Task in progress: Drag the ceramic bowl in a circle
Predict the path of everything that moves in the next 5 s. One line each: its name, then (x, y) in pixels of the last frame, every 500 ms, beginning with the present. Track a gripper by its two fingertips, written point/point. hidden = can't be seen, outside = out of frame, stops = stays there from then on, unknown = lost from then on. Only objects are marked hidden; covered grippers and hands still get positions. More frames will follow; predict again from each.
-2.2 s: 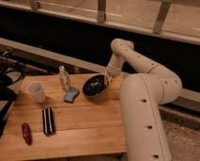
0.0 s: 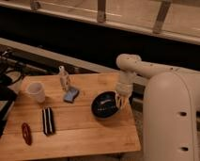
black ceramic bowl: (105, 105) (98, 104) (95, 105) (93, 99) (94, 92) (100, 87) (106, 85) (102, 88) (97, 91) (94, 92) (92, 93)
robot's right gripper: (120, 108)/(121, 108) (112, 104)/(114, 104) (109, 104)/(110, 105) (107, 98)/(108, 98) (106, 90)/(107, 90) (112, 84)/(113, 85) (119, 86)/(120, 86) (112, 89)/(114, 90) (109, 91)/(111, 91) (105, 93)/(107, 93) (98, 91)/(110, 95)

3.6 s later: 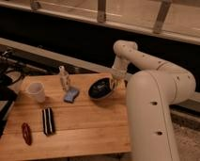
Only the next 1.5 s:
black ceramic bowl: (101, 89) (96, 91) (94, 92) (92, 93)
robot's right gripper: (113, 89)/(114, 90) (107, 91)/(108, 92) (103, 93)/(106, 93) (96, 90)/(111, 95)

